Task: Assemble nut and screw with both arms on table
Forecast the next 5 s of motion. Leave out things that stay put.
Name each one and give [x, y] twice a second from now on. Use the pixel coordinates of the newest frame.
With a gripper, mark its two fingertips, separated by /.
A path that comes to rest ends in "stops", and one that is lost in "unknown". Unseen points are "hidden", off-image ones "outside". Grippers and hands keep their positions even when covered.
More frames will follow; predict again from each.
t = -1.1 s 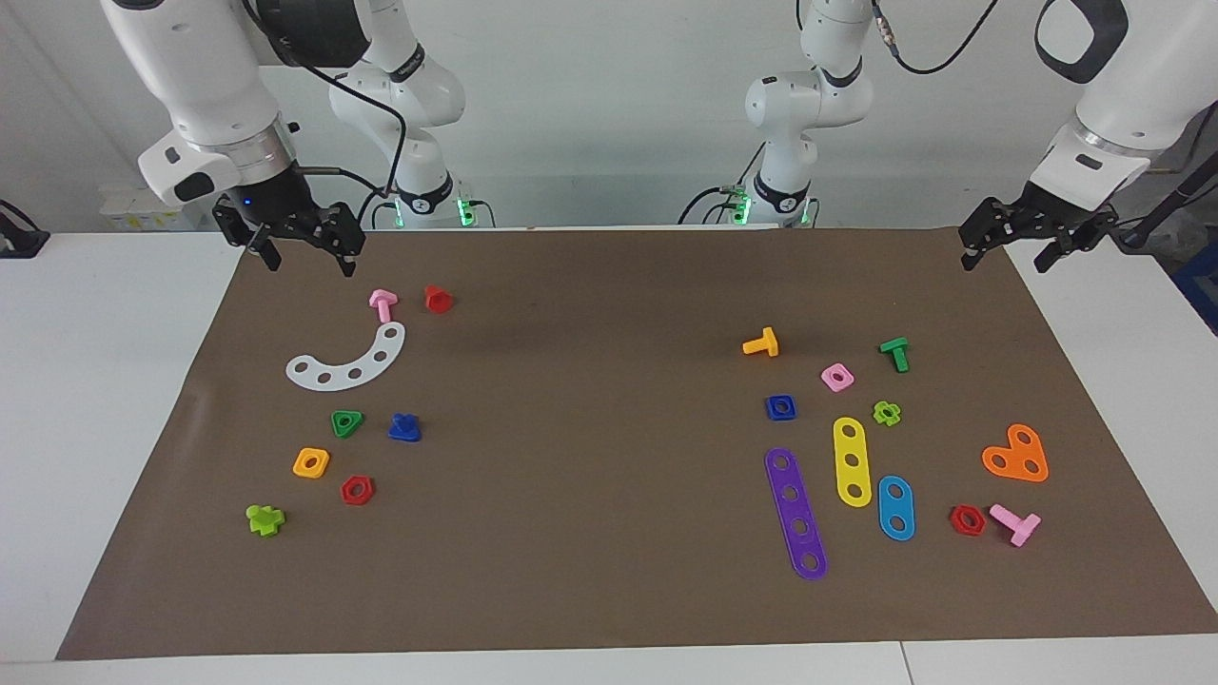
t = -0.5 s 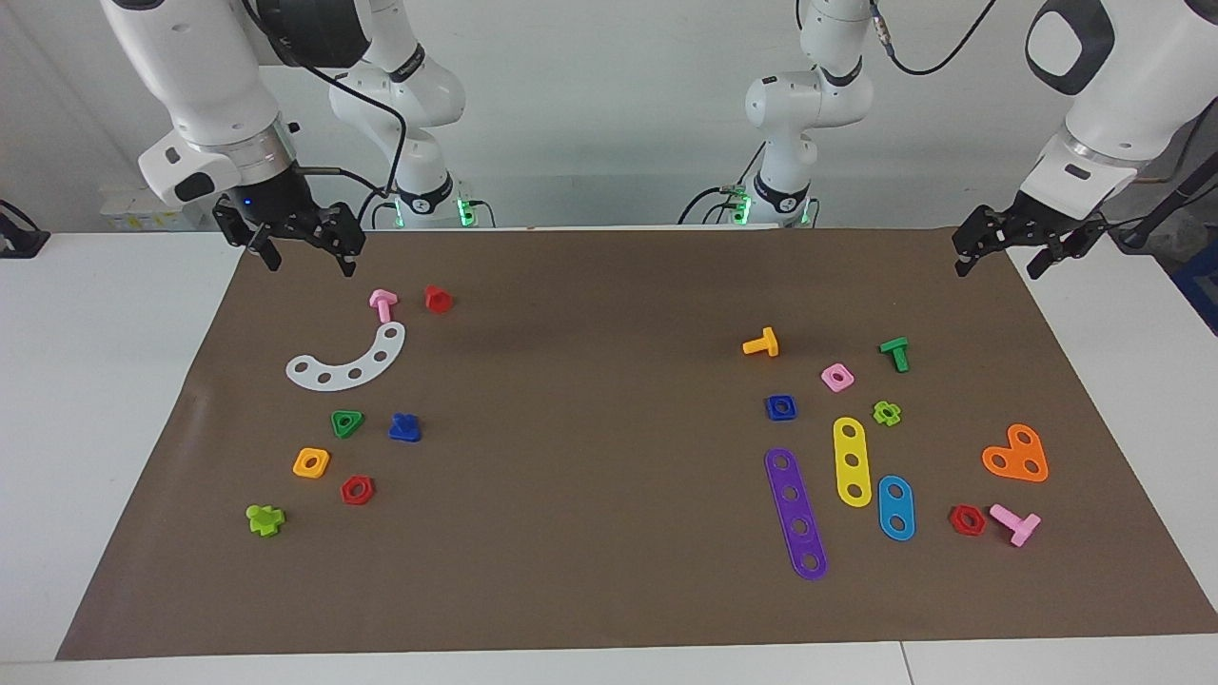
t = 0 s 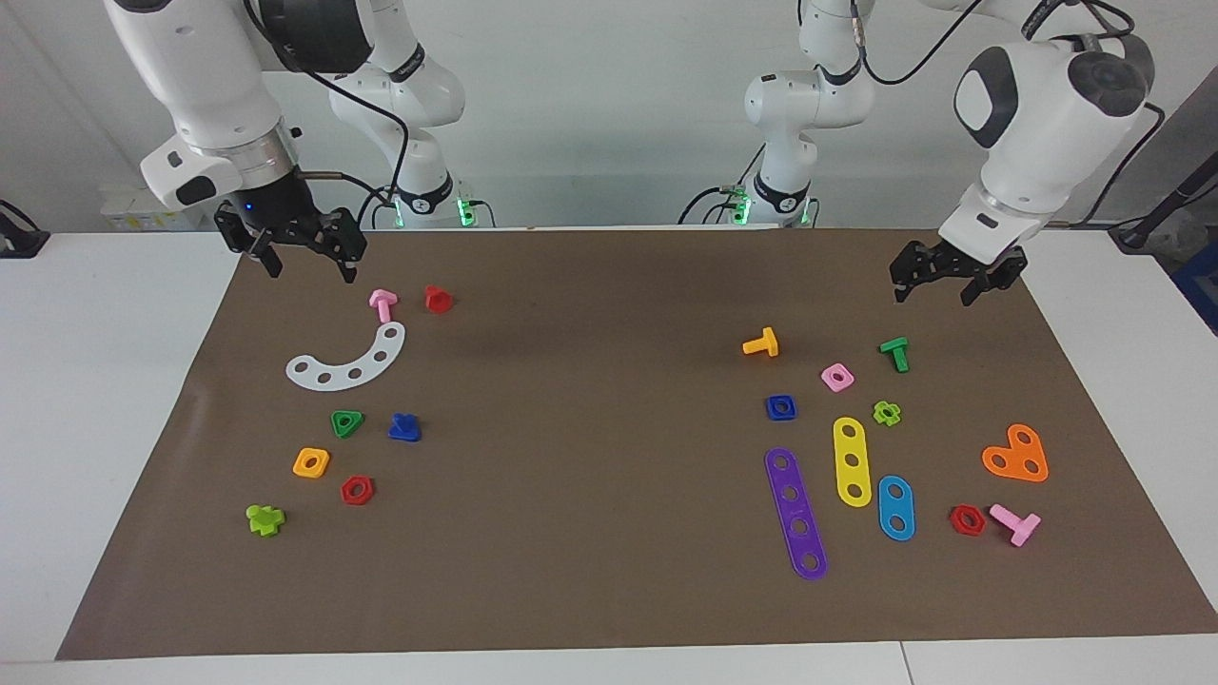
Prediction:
blue screw: [403, 428] [403, 428] [403, 428] [403, 428] [407, 428] [447, 424] [507, 419] [586, 408] [608, 411] stops
blue square nut: [780, 407] [780, 407] [780, 407] [780, 407] [780, 407] [782, 407] [784, 407] [793, 404] [772, 401] [717, 396] [643, 398]
robot's left gripper: [904, 297]/[965, 299] [838, 355]/[891, 354] [790, 391]/[837, 385] [773, 418]/[815, 410] [764, 415]/[801, 408] [766, 410]/[789, 406] [771, 408]/[794, 404] [780, 407]/[804, 403] [778, 405]/[803, 401] [696, 394]/[721, 389] [623, 401]/[648, 395]
robot's right gripper: [279, 272]/[348, 278] [314, 334]/[373, 338] [341, 394]/[392, 395] [364, 422]/[409, 422] [387, 425]/[418, 425] [398, 426]/[409, 426] [498, 414]/[509, 415] [584, 407]/[595, 409] [593, 404]/[618, 409] [460, 384]/[516, 399] [296, 328]/[357, 337]

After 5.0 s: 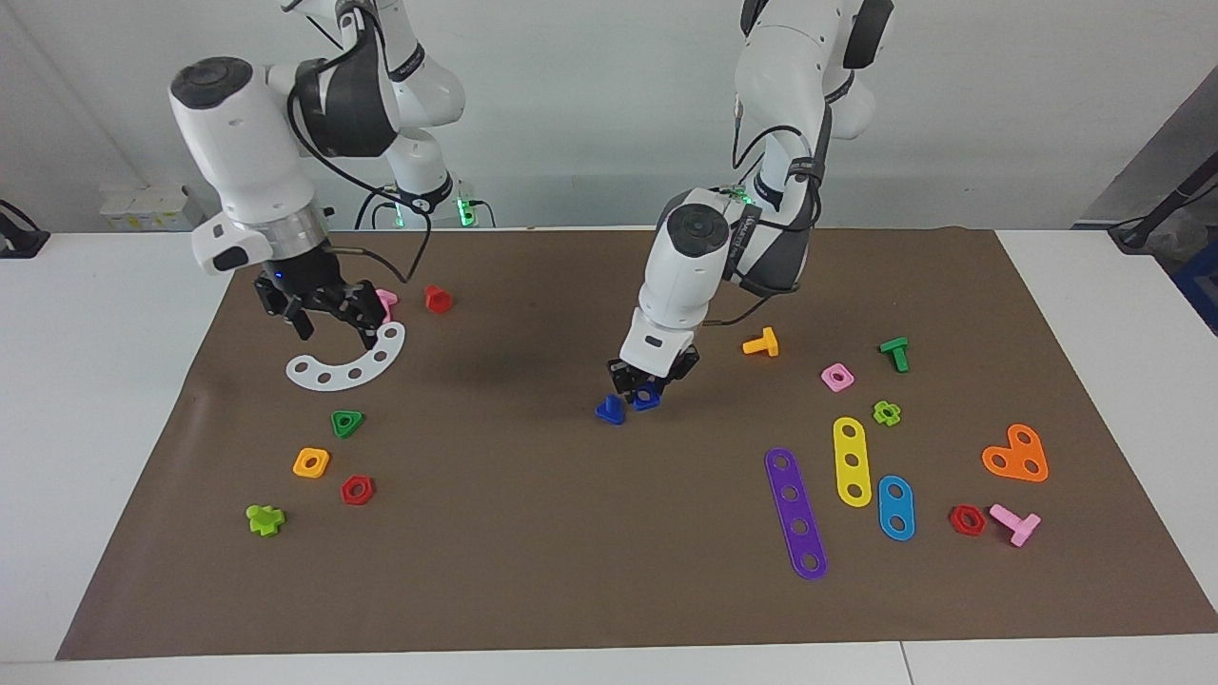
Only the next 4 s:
blue square nut: [645, 398] [618, 397] stops
robot's left gripper: [627, 400]/[651, 394] [603, 403]/[627, 396] [593, 397]/[617, 391] [596, 396]/[620, 390] [601, 394]/[624, 388] [592, 398]/[639, 385] [681, 415]/[731, 399] [836, 369]/[893, 361] [906, 318]/[962, 311]
robot's right gripper: [305, 333]/[365, 342] [255, 270]/[320, 277] [260, 255]/[330, 258] [279, 260]/[348, 262] stops

